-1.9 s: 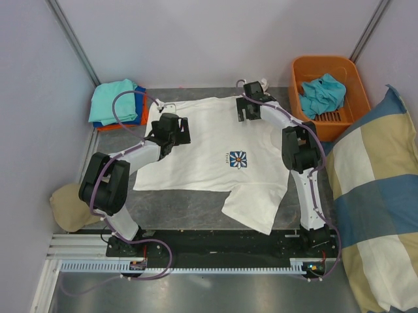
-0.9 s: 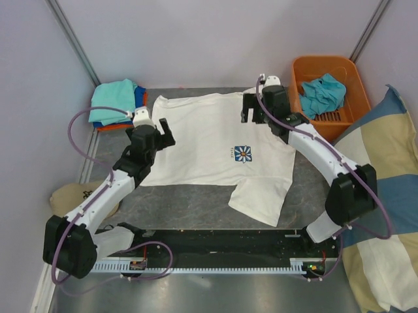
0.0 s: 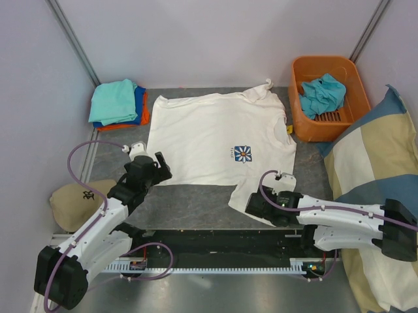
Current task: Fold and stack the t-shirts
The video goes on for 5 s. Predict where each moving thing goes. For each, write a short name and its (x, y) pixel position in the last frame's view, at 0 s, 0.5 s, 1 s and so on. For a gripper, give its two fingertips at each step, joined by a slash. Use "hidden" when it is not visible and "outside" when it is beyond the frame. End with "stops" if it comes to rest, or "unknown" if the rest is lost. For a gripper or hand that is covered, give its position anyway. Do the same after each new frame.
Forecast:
robot's left gripper: (148, 174)/(168, 167) (156, 176)/(175, 170) (160, 177)/(179, 172) (160, 177)/(179, 172) (157, 177)/(176, 171) (153, 178)/(173, 171) (141, 183)/(154, 174) (140, 190)/(150, 181) (137, 190)/(147, 181) (141, 183)/(142, 181) (141, 174)/(141, 174)
robot's right gripper: (259, 207)/(282, 214) (259, 220)/(278, 225) (270, 226)/(287, 229) (256, 205)/(275, 210) (254, 189)/(272, 198) (247, 191)/(265, 198) (241, 189)/(261, 194) (239, 186)/(260, 190) (243, 184)/(263, 189) (244, 183)/(264, 188) (247, 185)/(268, 190)

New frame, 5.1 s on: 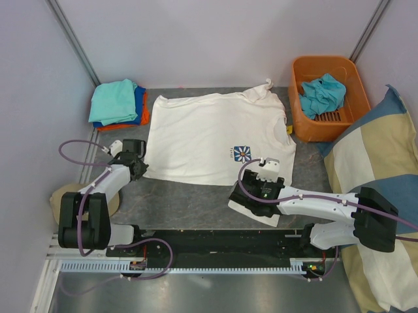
white t-shirt with blue daisy print: (223, 146) (223, 145) (222, 144) (222, 144) (222, 144) (222, 144) (222, 144) (222, 143) (219, 138) (216, 134) (215, 132)
robot's left gripper: (140, 172)/(140, 172) (140, 158)/(140, 158) (138, 153)/(138, 153) (138, 152)/(138, 152) (139, 151)/(139, 151) (139, 151)/(139, 151) (139, 151)/(139, 151) (139, 150)/(139, 150) (139, 154)/(139, 154) (138, 161)/(138, 161) (135, 164)/(135, 164)
robot's right gripper: (248, 185)/(269, 191) (254, 196)/(275, 202) (255, 208)/(277, 215) (256, 218)/(274, 224) (262, 221)/(275, 227) (264, 222)/(272, 226) (266, 224)/(267, 224) (260, 215)/(260, 215) (271, 179)/(271, 179) (280, 155)/(280, 155) (280, 138)/(280, 138)

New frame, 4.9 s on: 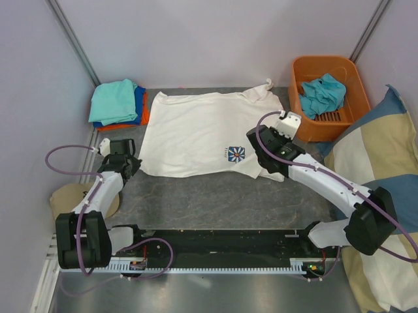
white t-shirt with blue daisy print: (215, 132) (216, 129) (216, 127) stops
robot's left gripper: (136, 165)/(136, 165) (135, 148)/(135, 148) (140, 139)/(140, 139) (142, 134)/(142, 134) (144, 129)/(144, 129) (138, 132)/(150, 118) (134, 138)/(147, 123) (139, 148)/(150, 136) (142, 147)/(147, 142) (144, 146)/(144, 146) (144, 149)/(144, 149)
robot's right gripper: (280, 141)/(280, 141) (280, 128)/(280, 128) (285, 122)/(285, 122) (284, 118)/(284, 118) (281, 114)/(281, 114) (273, 102)/(288, 109) (259, 103)/(278, 109) (248, 129)/(267, 133) (249, 132)/(269, 135) (250, 135)/(270, 138) (251, 136)/(271, 140)

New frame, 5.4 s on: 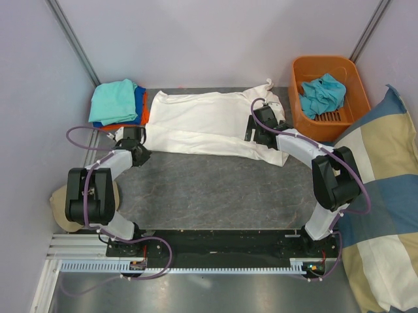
robot's left gripper: (146, 158)/(146, 158) (142, 165)/(148, 159) (139, 157)/(147, 149) (135, 153)/(142, 144) (139, 147)/(145, 139) (142, 146)/(142, 146) (142, 146)/(142, 146) (133, 146)/(133, 146) stops
robot's right gripper: (251, 137)/(271, 140) (253, 140)/(273, 143) (264, 146)/(285, 151) (265, 147)/(286, 153) (266, 148)/(287, 153) (267, 148)/(289, 154) (269, 157)/(291, 162) (270, 161)/(290, 165) (266, 162)/(282, 165) (267, 167)/(276, 169) (272, 169)/(272, 169)

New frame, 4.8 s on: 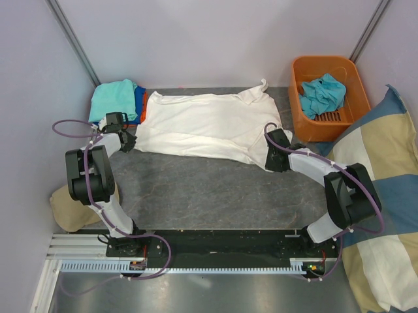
white t-shirt with blue daisy print: (212, 127) (213, 130) (215, 137) (215, 142) stops
robot's left gripper: (133, 146)/(133, 146) (132, 148)/(132, 148) (133, 161)/(133, 161) (133, 172)/(134, 170) (122, 175)/(135, 158) stops
robot's right gripper: (270, 168)/(272, 168) (275, 169)/(275, 169) (283, 175)/(283, 175) (288, 177)/(288, 178) (280, 159)/(295, 164) (256, 162)/(268, 165) (251, 164)/(260, 165) (254, 163)/(254, 163) (247, 152)/(247, 152) (241, 141)/(241, 141) (235, 140)/(236, 140)

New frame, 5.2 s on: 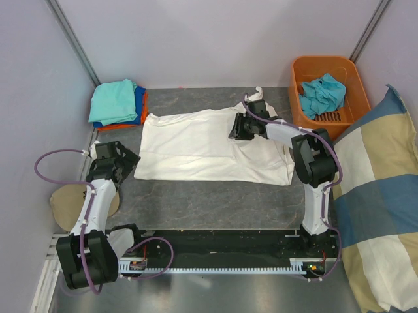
white t-shirt with blue daisy print: (216, 145) (216, 145) (216, 145) (216, 145) (216, 145) (217, 147) (219, 153) (217, 158) (215, 162) stops
robot's left gripper: (124, 176)/(137, 159) (125, 178)/(138, 161) (131, 167)/(144, 152) (172, 166)/(192, 162) (175, 167)/(195, 166) (182, 170)/(202, 172) (184, 179)/(204, 178) (178, 189)/(199, 188) (178, 167)/(200, 166) (168, 170)/(192, 169) (167, 174)/(190, 172)
robot's right gripper: (230, 137)/(236, 138) (226, 131)/(239, 132) (237, 129)/(253, 129) (239, 164)/(257, 162) (243, 165)/(261, 162) (245, 174)/(263, 172) (250, 182)/(268, 181) (254, 186)/(273, 186) (246, 137)/(267, 138) (244, 114)/(262, 116) (246, 123)/(264, 127)

